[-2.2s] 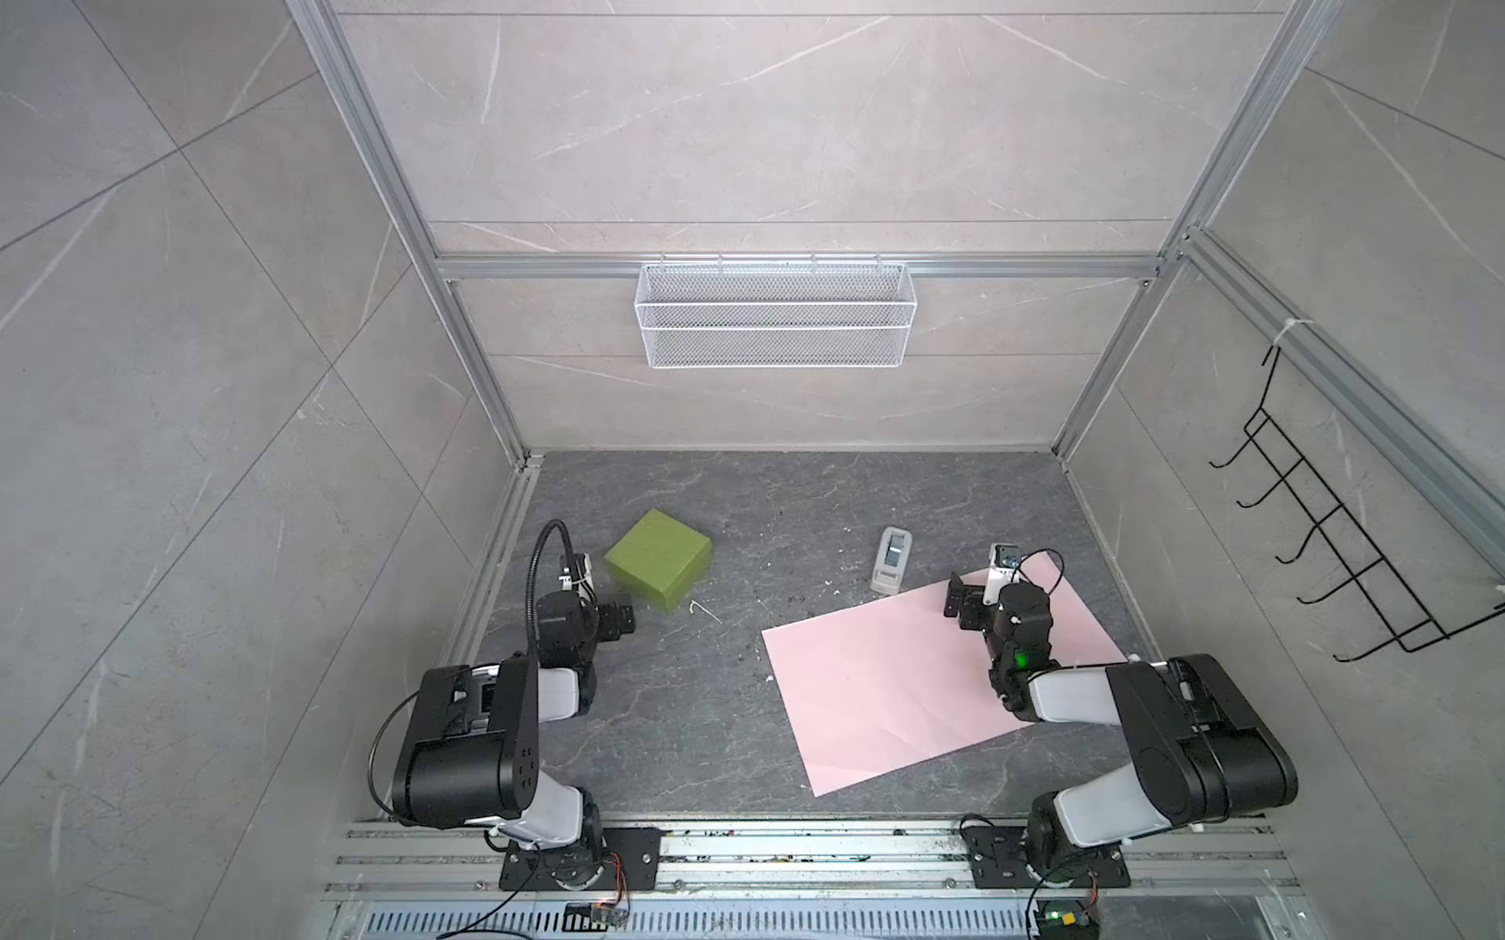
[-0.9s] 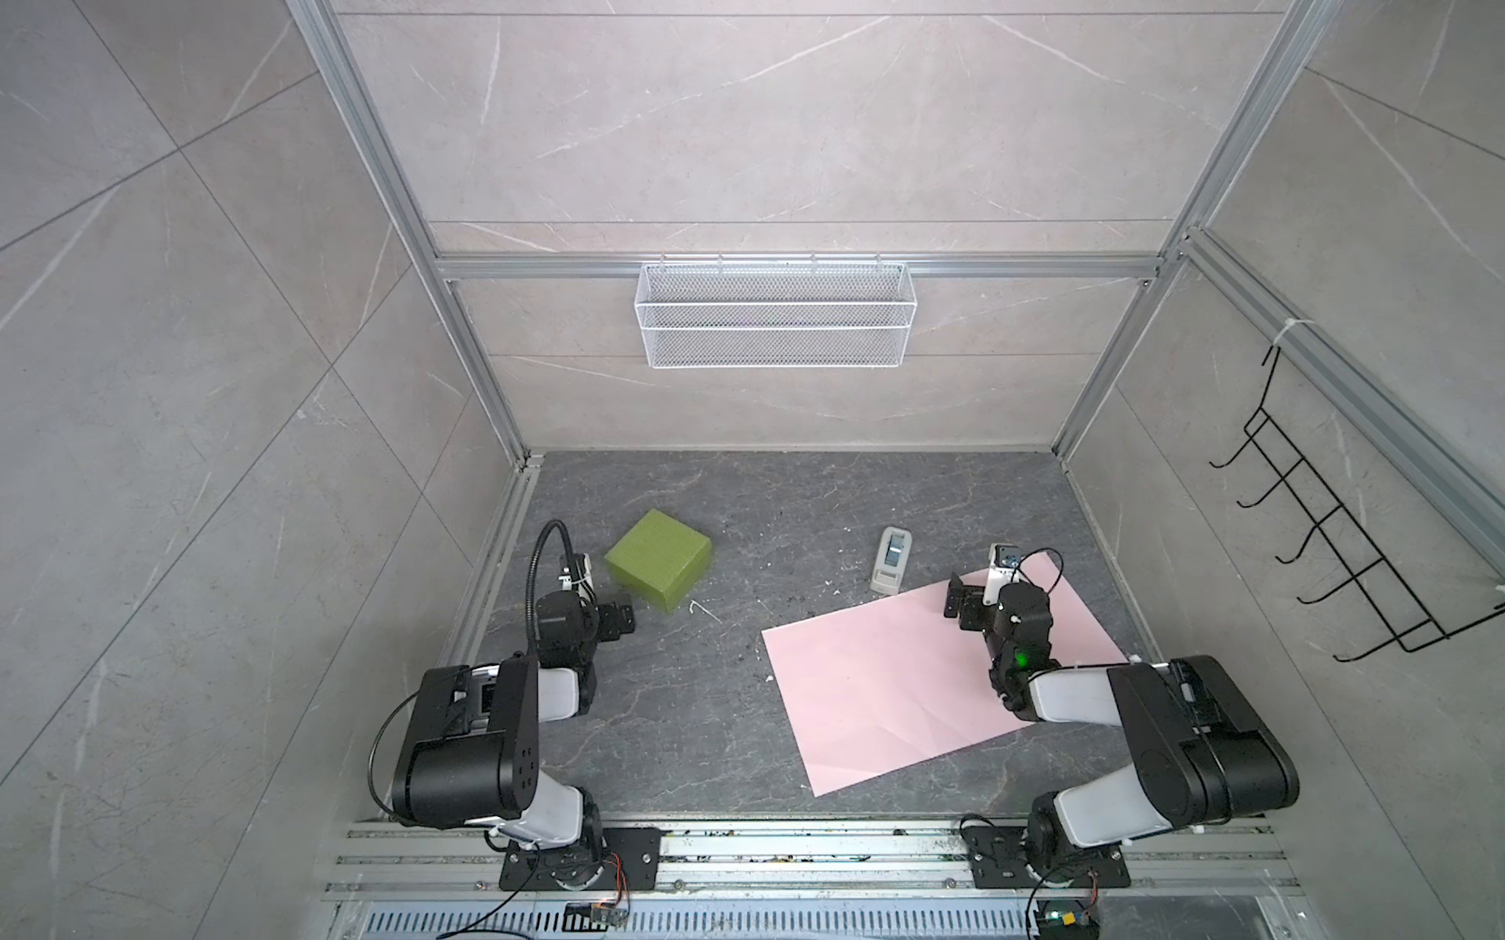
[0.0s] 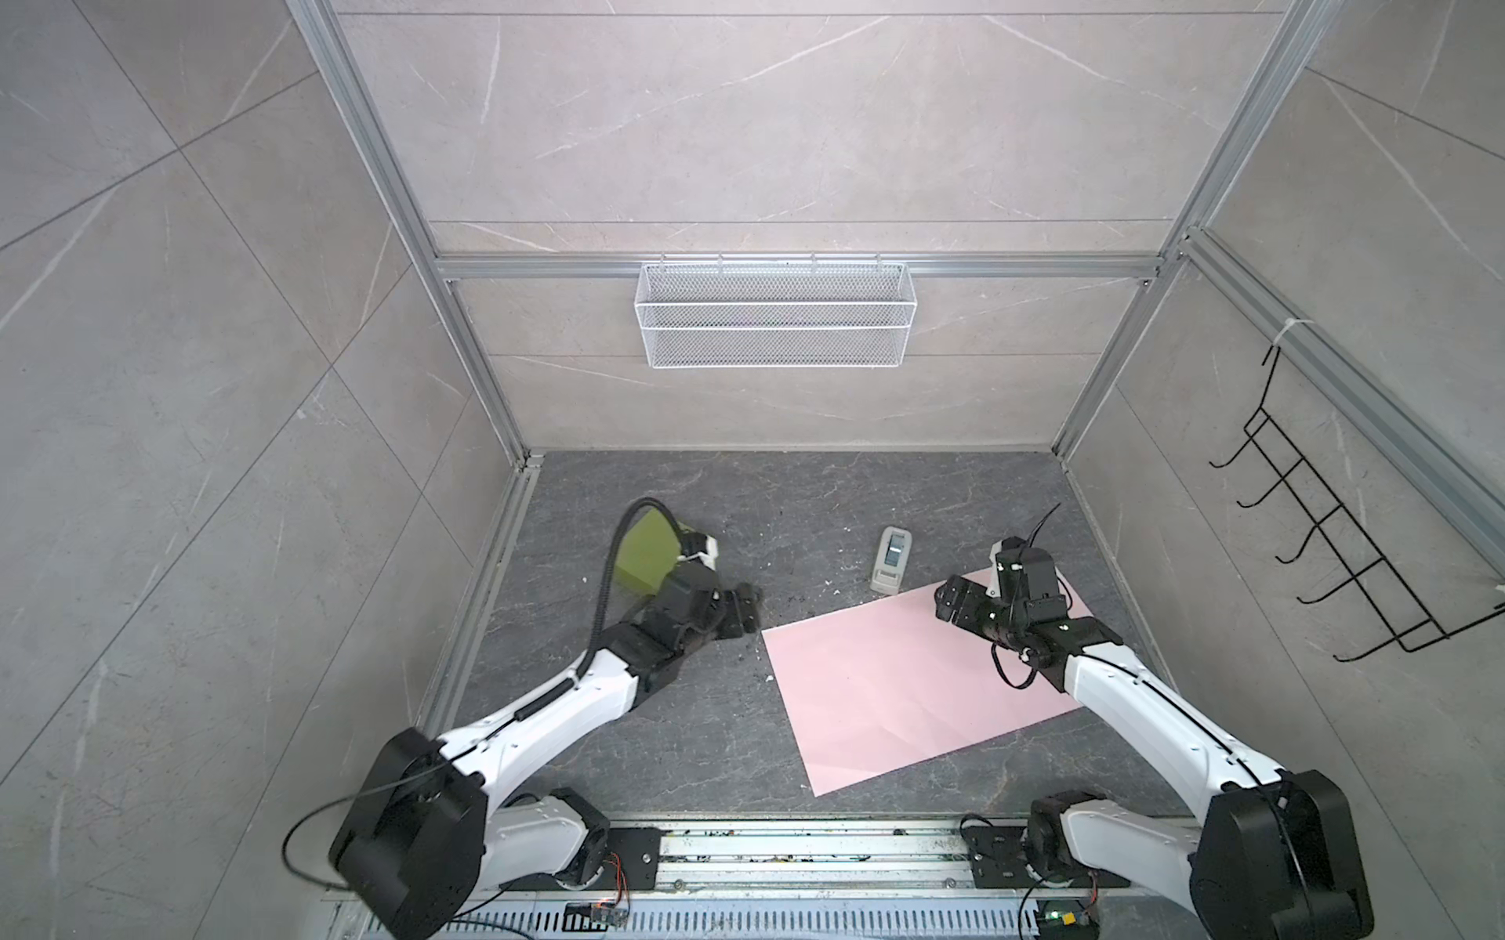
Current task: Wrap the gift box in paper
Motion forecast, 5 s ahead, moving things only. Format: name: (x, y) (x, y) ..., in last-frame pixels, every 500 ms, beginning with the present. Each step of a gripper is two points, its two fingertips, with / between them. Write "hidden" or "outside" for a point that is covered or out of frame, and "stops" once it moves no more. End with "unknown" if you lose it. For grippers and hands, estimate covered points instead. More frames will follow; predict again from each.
green gift box: (658, 559) (658, 559) (658, 559) (658, 559) (658, 559) (658, 559) (658, 559) (658, 559) (658, 559) (668, 553) (733, 550)
pink and purple wrapping paper: (936, 667) (936, 667) (934, 668) (917, 674) (885, 682) (863, 689) (857, 688) (824, 688) (809, 691) stops
left gripper: (760, 623)/(760, 592) (835, 681)/(837, 649) (839, 689)/(843, 654) (806, 676)/(809, 642) (774, 668)/(777, 634) (782, 676)/(784, 641) (762, 684)/(764, 649) (728, 690)/(729, 655) (682, 627)/(671, 596) (671, 566)/(654, 539) (726, 546)/(713, 520)
right gripper: (936, 613)/(948, 580) (934, 644)/(945, 609) (928, 658)/(946, 622) (903, 676)/(924, 641) (876, 673)/(896, 640) (883, 649)/(901, 616) (896, 661)/(912, 628) (851, 666)/(867, 631) (834, 646)/(848, 614) (832, 630)/(848, 599) (825, 591)/(840, 562)

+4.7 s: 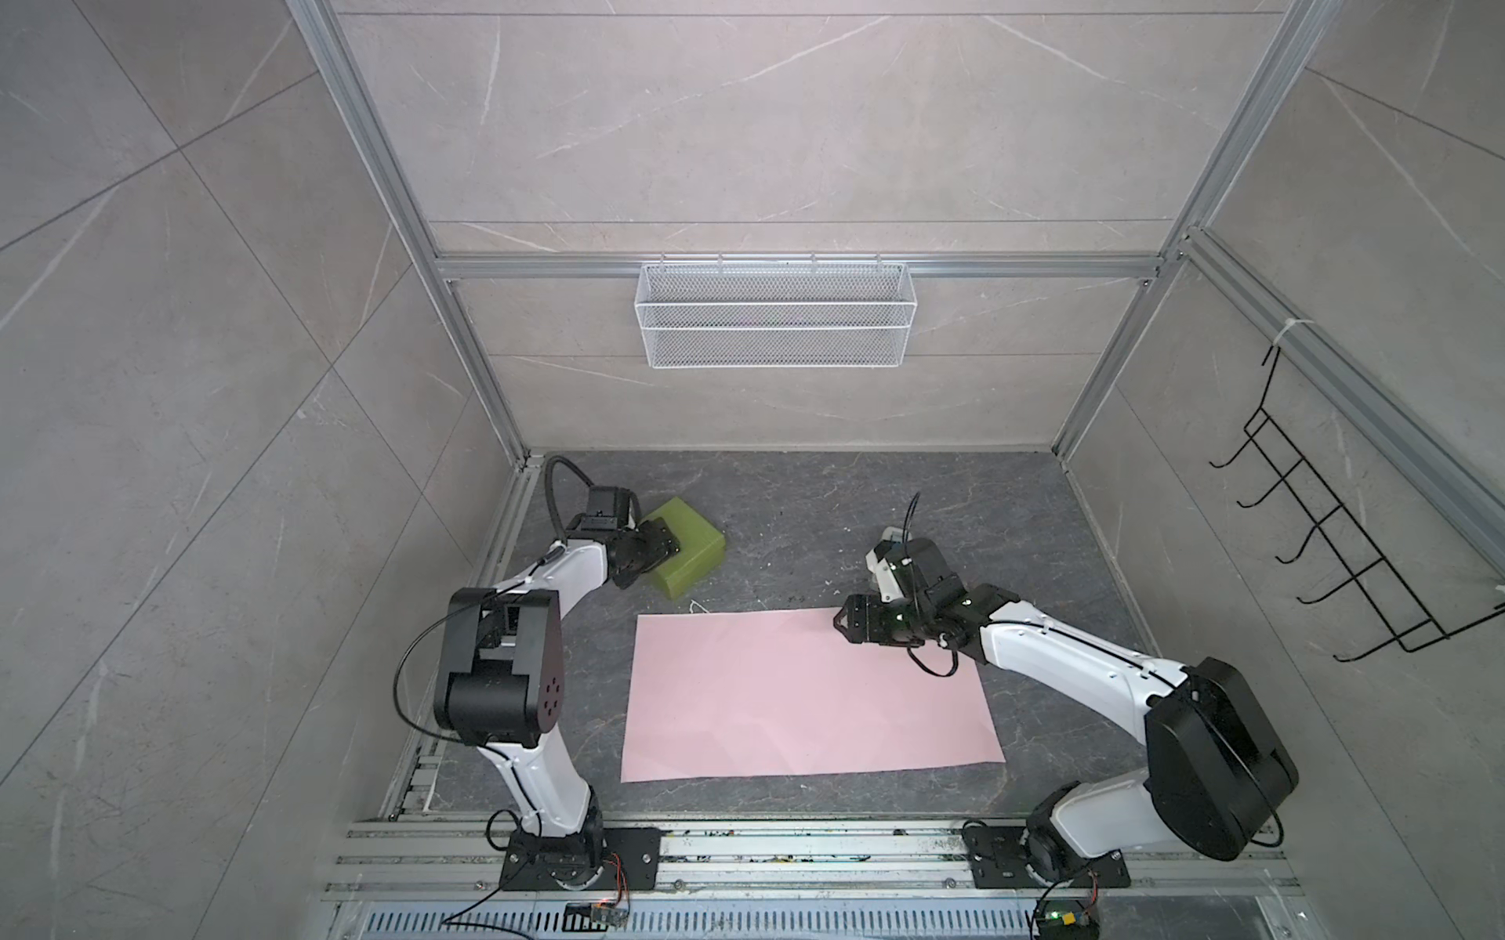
green gift box: (675, 548) (783, 552) (787, 552) (793, 557) (803, 614) (804, 662) stops
left gripper: (680, 550)/(663, 524) (767, 543)/(757, 517) (781, 543)/(766, 519) (788, 550)/(773, 524) (800, 607)/(786, 579) (806, 659)/(792, 626) (809, 671)/(794, 636) stops
right gripper: (832, 627)/(849, 597) (818, 559)/(832, 531) (793, 553)/(812, 527) (799, 559)/(819, 535) (808, 622)/(831, 597) (811, 669)/(832, 639) stops

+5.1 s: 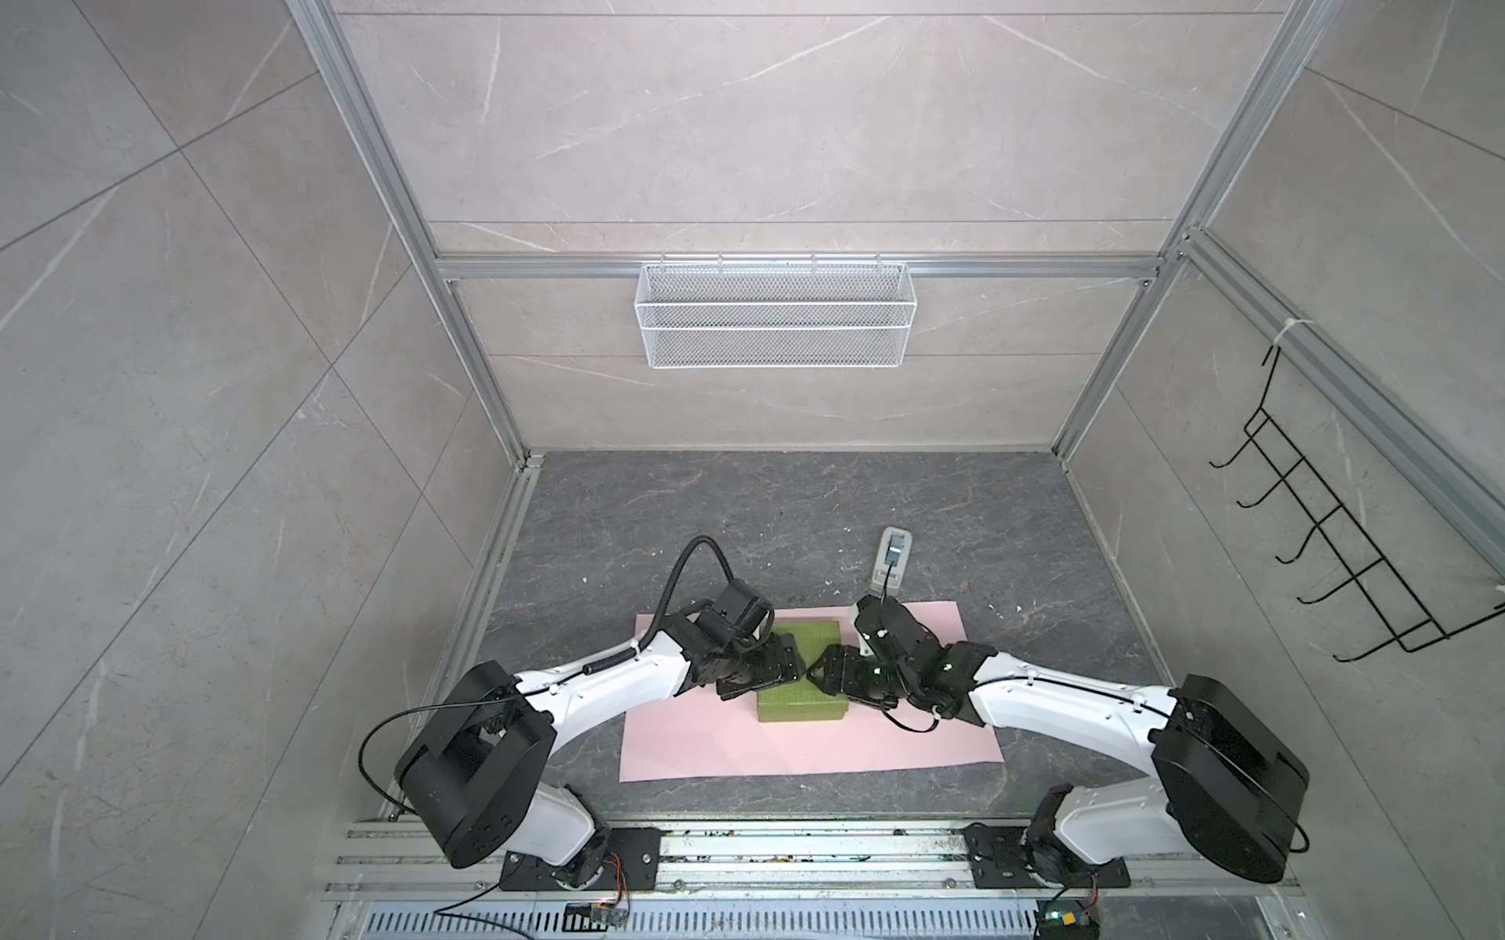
left gripper: (804, 672)/(793, 637) (807, 672)/(795, 634) (795, 651)/(785, 616) (793, 647)/(785, 611) (793, 649)/(785, 613) (793, 649)/(785, 613) (794, 648)/(786, 612) (797, 646)/(788, 611) stops
right gripper: (807, 677)/(828, 646) (816, 674)/(832, 644) (924, 644)/(938, 609) (948, 706)/(967, 668) (948, 710)/(969, 673) (949, 713)/(971, 677) (940, 704)/(964, 671) (924, 686)/(952, 658) (913, 673)/(943, 649) (903, 661)/(933, 641) (910, 656)/(938, 632)

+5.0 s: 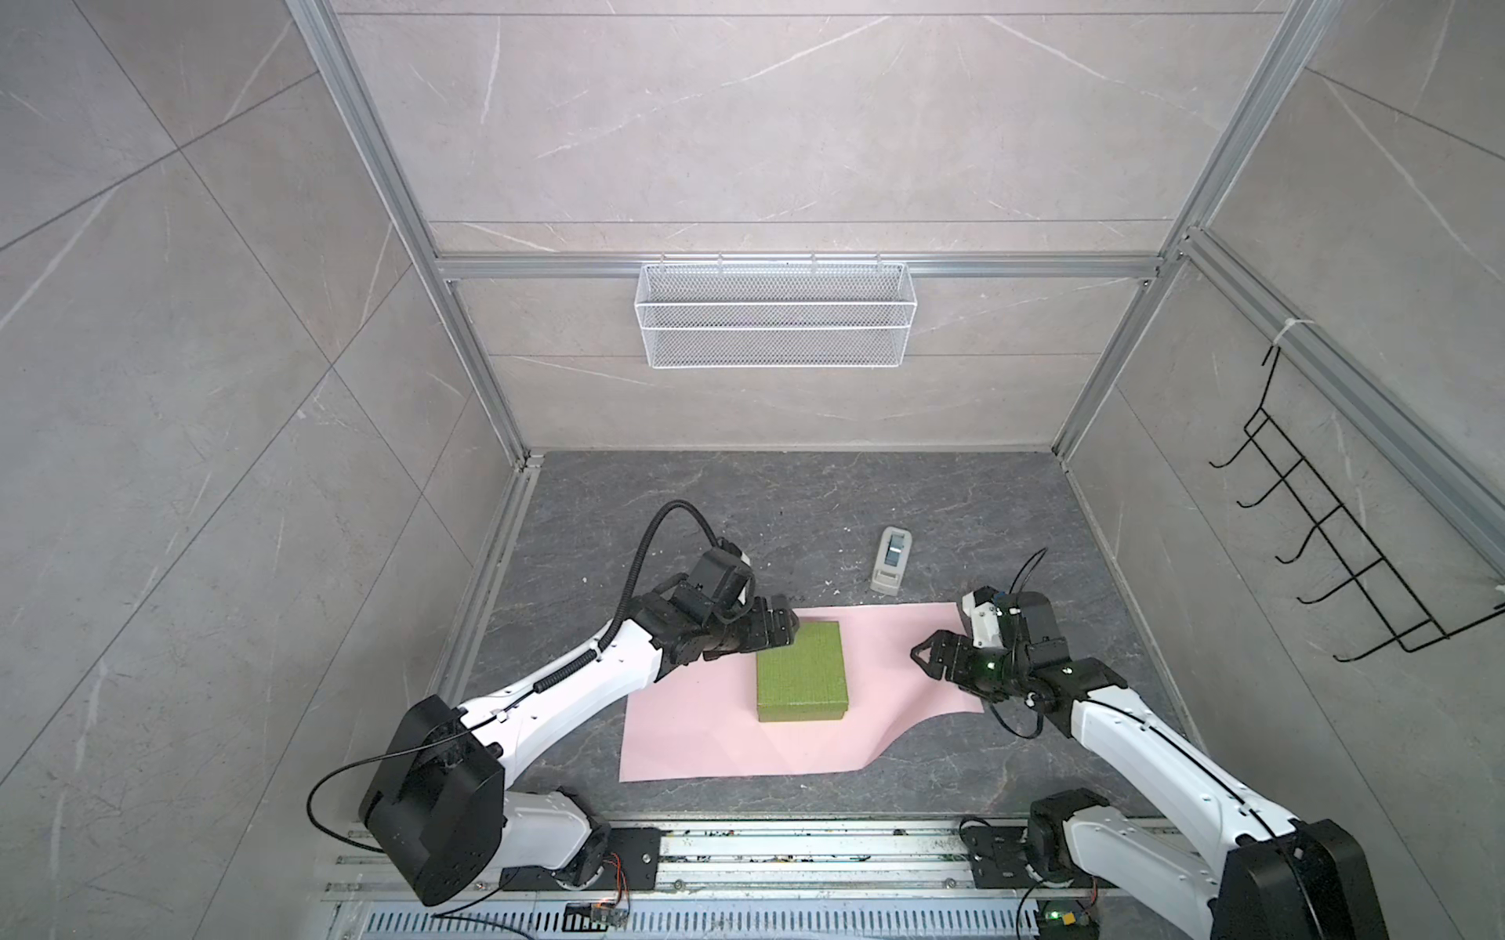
pink and purple wrapping paper: (799, 689) (802, 689) (802, 689) (802, 689) (802, 689) (802, 689) (801, 689) (799, 689) (798, 689) (784, 689) (767, 689)
left gripper: (795, 634)/(788, 599) (807, 649)/(788, 616) (809, 651)/(790, 618) (809, 658)/(785, 623) (813, 656)/(789, 620) (815, 651)/(793, 615) (814, 646)/(794, 611) (811, 640)/(792, 607) (807, 633)/(790, 602) (808, 621)/(789, 590) (809, 606)/(788, 576)
right gripper: (910, 656)/(938, 632) (915, 660)/(941, 637) (915, 660)/(941, 637) (915, 660)/(941, 637) (915, 661)/(941, 637) (917, 662)/(943, 639) (924, 669)/(947, 645) (935, 677)/(952, 657) (946, 685)/(956, 670) (914, 683)/(922, 668) (872, 679)/(877, 663)

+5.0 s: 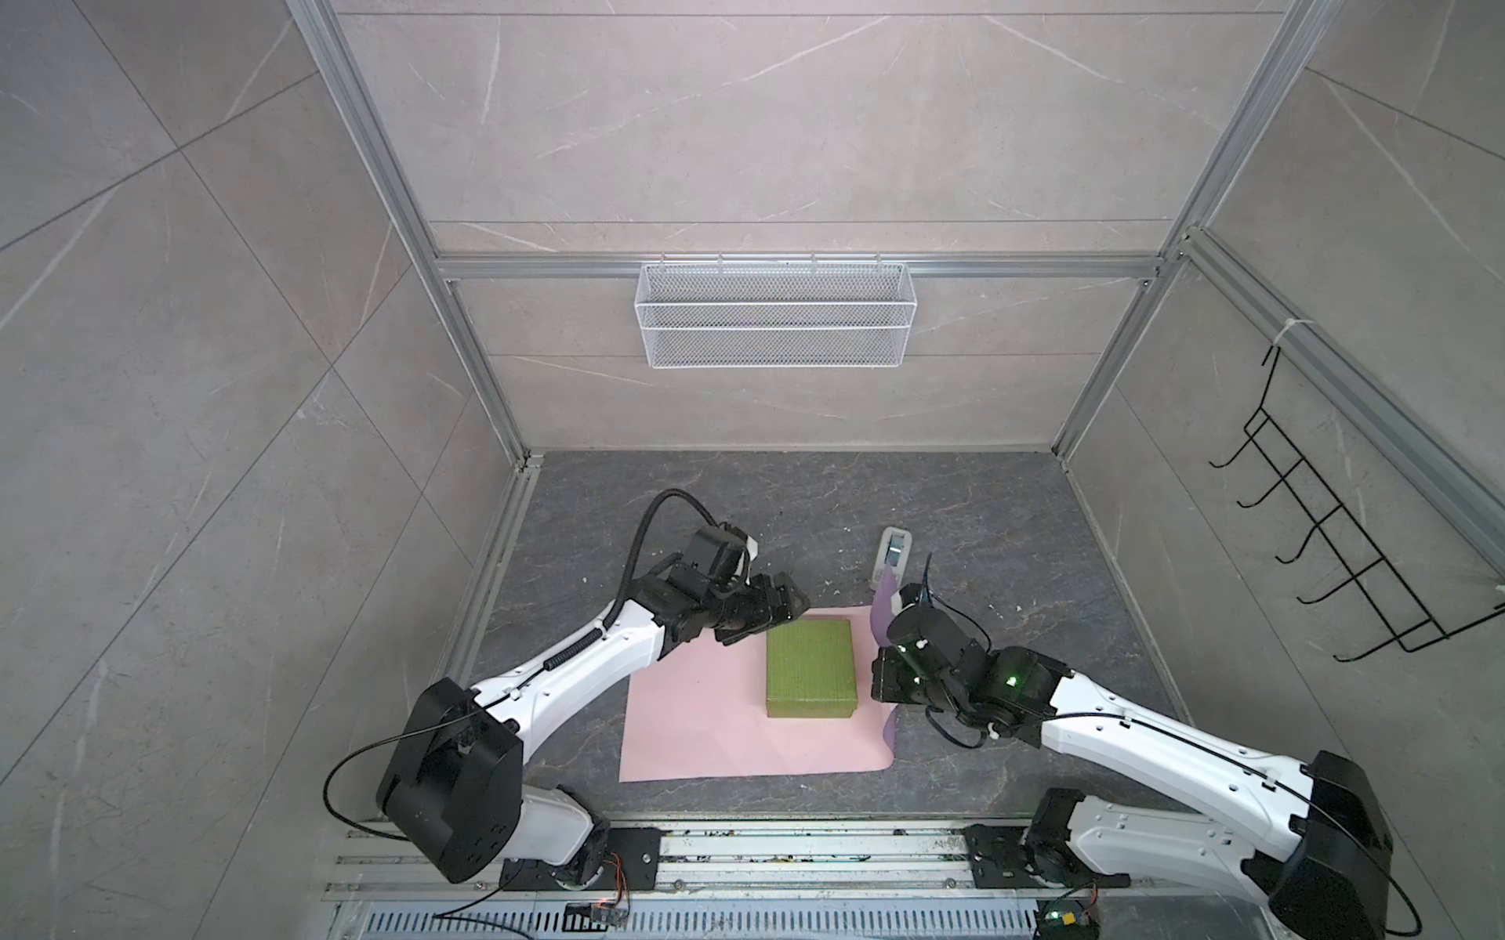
left gripper: (809, 606)/(788, 576) (822, 589)/(810, 557) (842, 603)/(829, 569) (848, 606)/(832, 571) (849, 606)/(832, 571) (849, 606)/(832, 571) (832, 585)/(816, 552) (823, 602)/(811, 585) (823, 625)/(814, 609) (811, 627)/(805, 616) (797, 630)/(792, 619)
right gripper: (872, 679)/(877, 663) (878, 680)/(883, 664) (881, 683)/(886, 667) (883, 684)/(888, 667) (884, 684)/(889, 667) (884, 684)/(889, 667) (870, 679)/(872, 663) (830, 684)/(832, 672) (816, 693)/(818, 684) (819, 680)/(825, 665) (824, 664)/(836, 643)

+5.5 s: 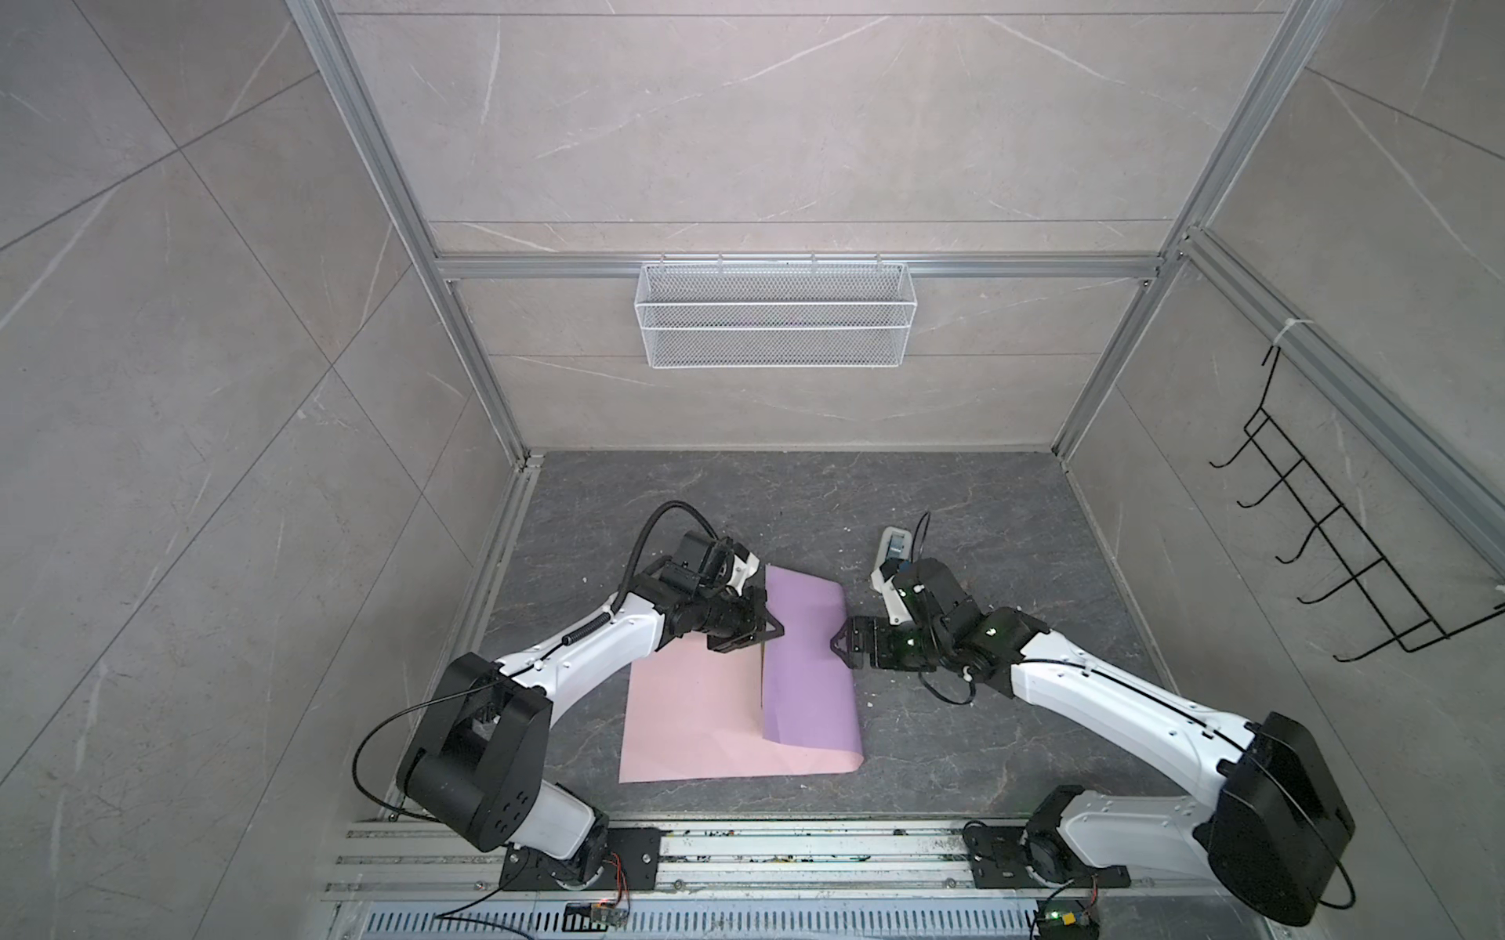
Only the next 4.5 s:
left gripper: (783, 632)/(778, 623) (781, 639)/(777, 631) (779, 642)/(775, 634) (777, 642)/(772, 630) (784, 648)/(766, 616) (785, 656)/(772, 637) (781, 660)/(775, 649) (781, 660)/(776, 651) (774, 661)/(766, 645) (758, 663)/(742, 631)

